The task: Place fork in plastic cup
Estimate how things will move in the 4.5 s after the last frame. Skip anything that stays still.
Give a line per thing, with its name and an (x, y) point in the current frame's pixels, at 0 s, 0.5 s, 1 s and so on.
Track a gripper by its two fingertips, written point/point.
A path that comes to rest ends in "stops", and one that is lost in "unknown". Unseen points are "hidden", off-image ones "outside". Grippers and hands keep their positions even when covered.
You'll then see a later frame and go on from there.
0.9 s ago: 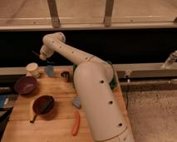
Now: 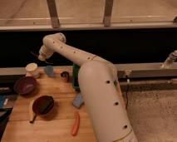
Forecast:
dark fork: (41, 59) (40, 60) (39, 62) (40, 63) (41, 64) (43, 65) (44, 65) (45, 65) (45, 66) (45, 67)
robot's right gripper: (41, 59)/(41, 58) (40, 60)/(40, 59) (37, 62)/(38, 61) (38, 64)/(38, 63) (38, 66)/(39, 65) (41, 65)/(42, 64) (43, 65)/(43, 64) (43, 65)/(44, 65) (43, 66)/(44, 66) (43, 67)/(44, 66)

